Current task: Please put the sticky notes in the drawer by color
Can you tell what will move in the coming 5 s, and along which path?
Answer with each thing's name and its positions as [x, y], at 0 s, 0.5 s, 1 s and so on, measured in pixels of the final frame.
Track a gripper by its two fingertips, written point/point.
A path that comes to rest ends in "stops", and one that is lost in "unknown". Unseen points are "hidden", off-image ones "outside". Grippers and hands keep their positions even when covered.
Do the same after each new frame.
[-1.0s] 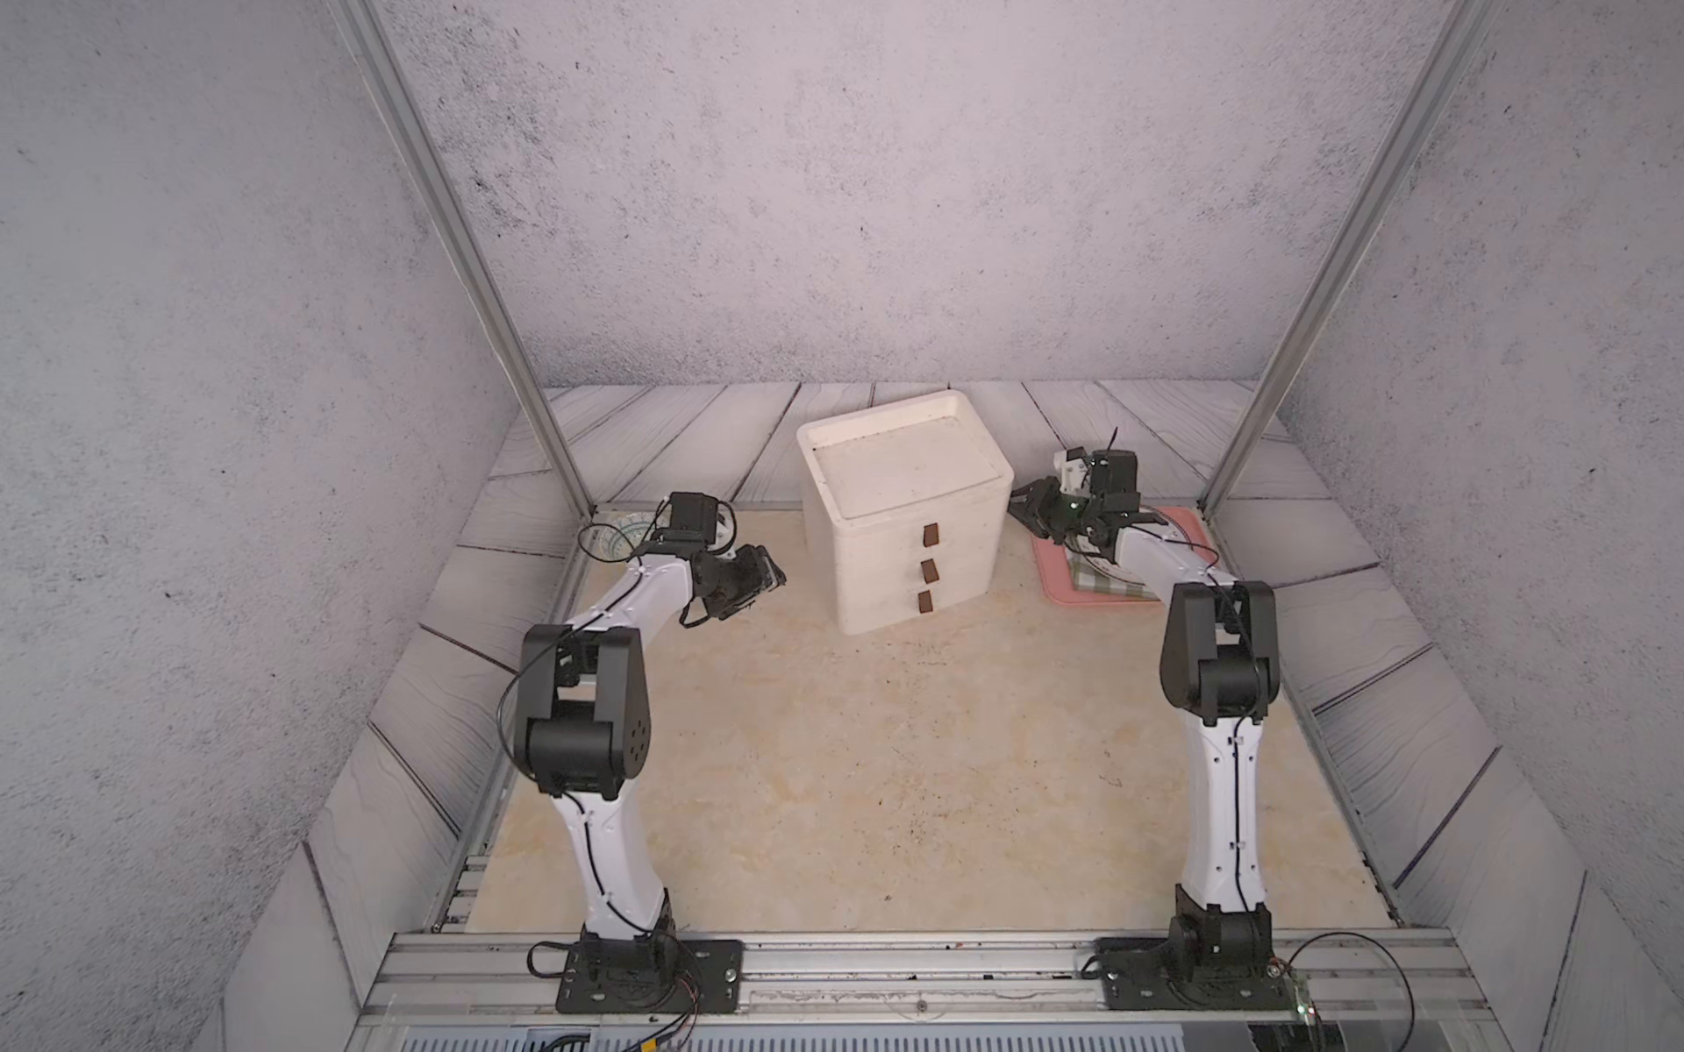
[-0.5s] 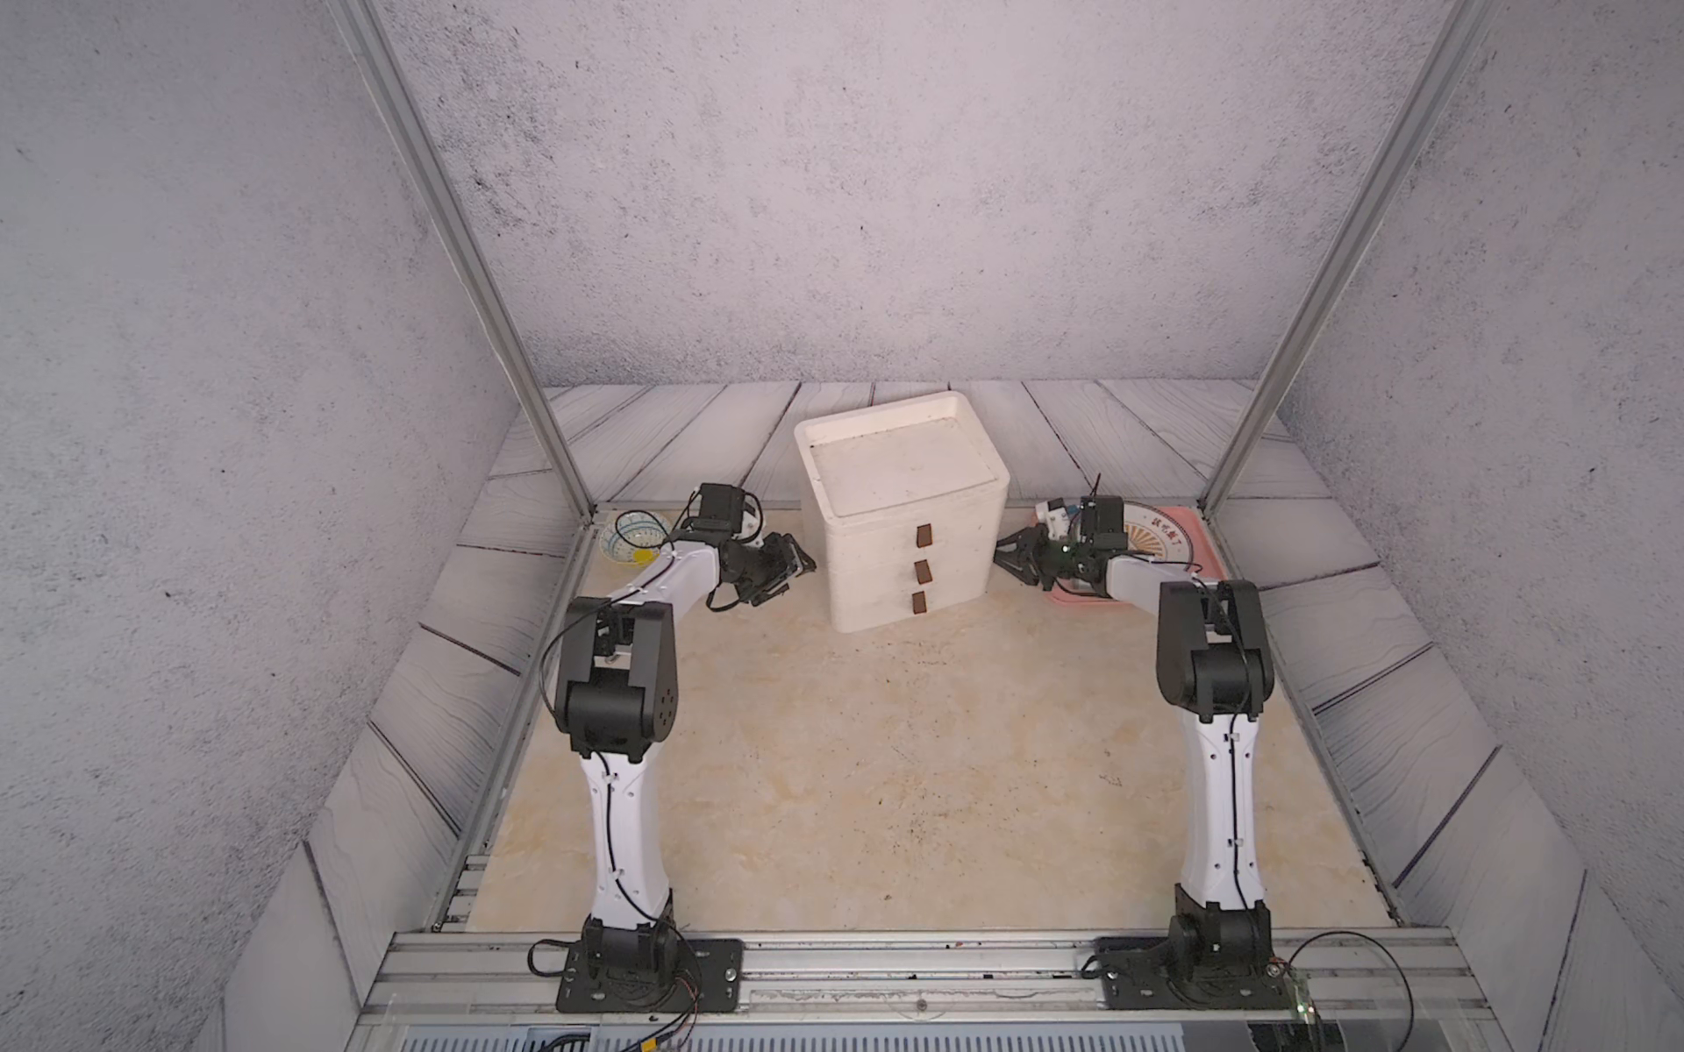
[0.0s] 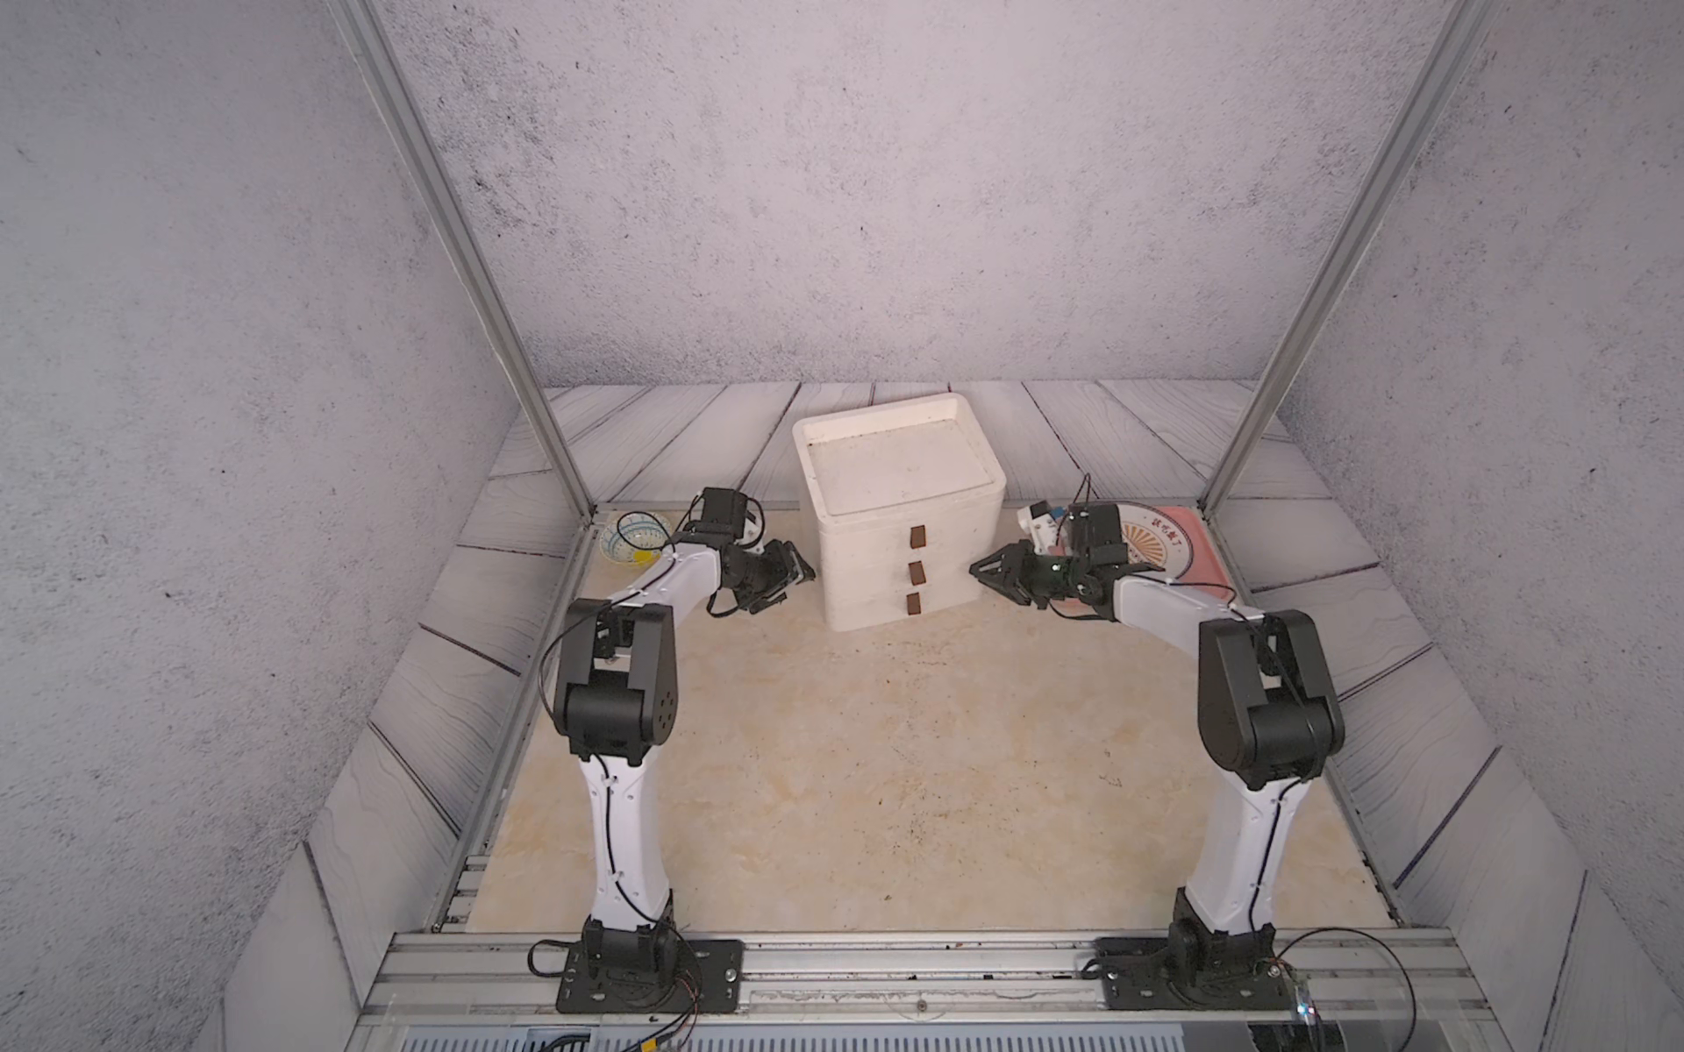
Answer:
robot's left gripper: [784, 594]/[813, 573] [757, 532]/[785, 507] [777, 533]/[802, 508] [778, 541]/[803, 516] [771, 568]/[798, 541] [784, 601]/[819, 578] [733, 613]/[770, 585] [698, 635]/[740, 606] [697, 634]/[739, 606] [639, 643]/[692, 626] [638, 664]/[699, 656]
robot's right gripper: [970, 570]/[979, 578] [989, 490]/[999, 502] [965, 475]/[972, 493] [967, 542]/[979, 558] [971, 559]/[986, 574] [949, 612]/[972, 619] [1028, 560]/[1058, 572] [996, 525]/[1017, 539] [958, 581]/[980, 592] [1046, 596]/[1097, 600] [1133, 662]/[1208, 677]

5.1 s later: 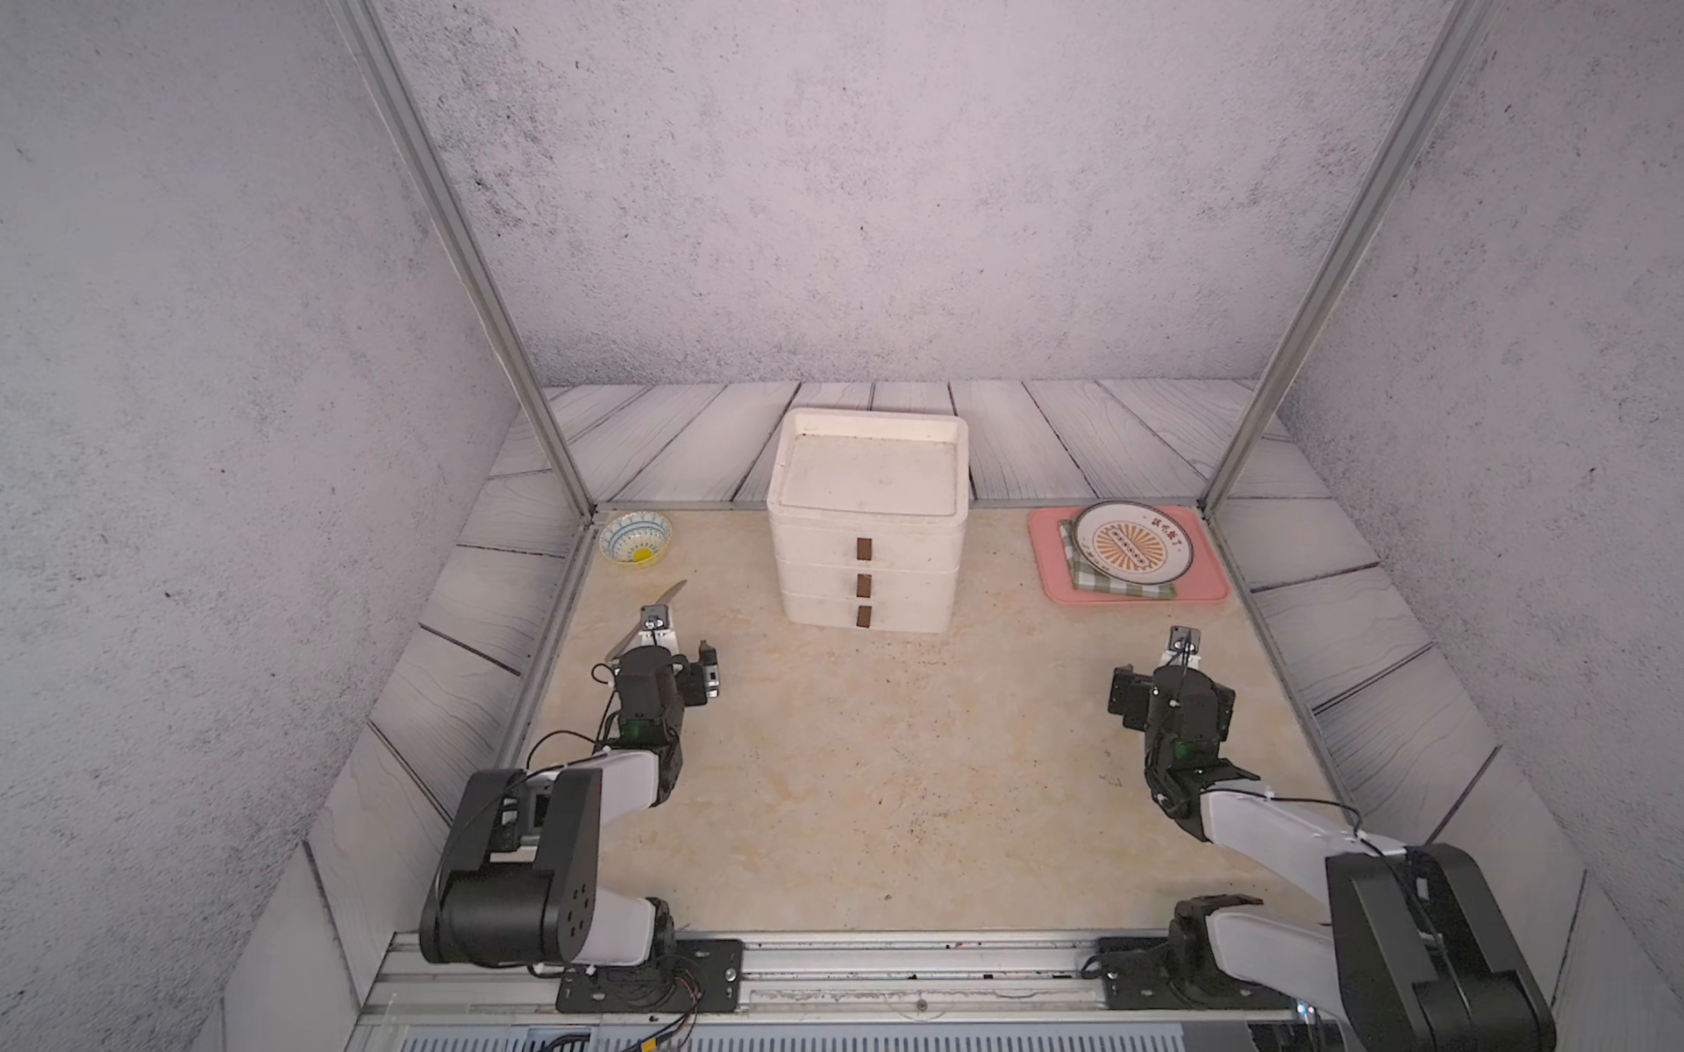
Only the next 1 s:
robot's right gripper: [1130, 670]/[1203, 684] [1096, 641]/[1163, 645] [1093, 644]/[1160, 647]

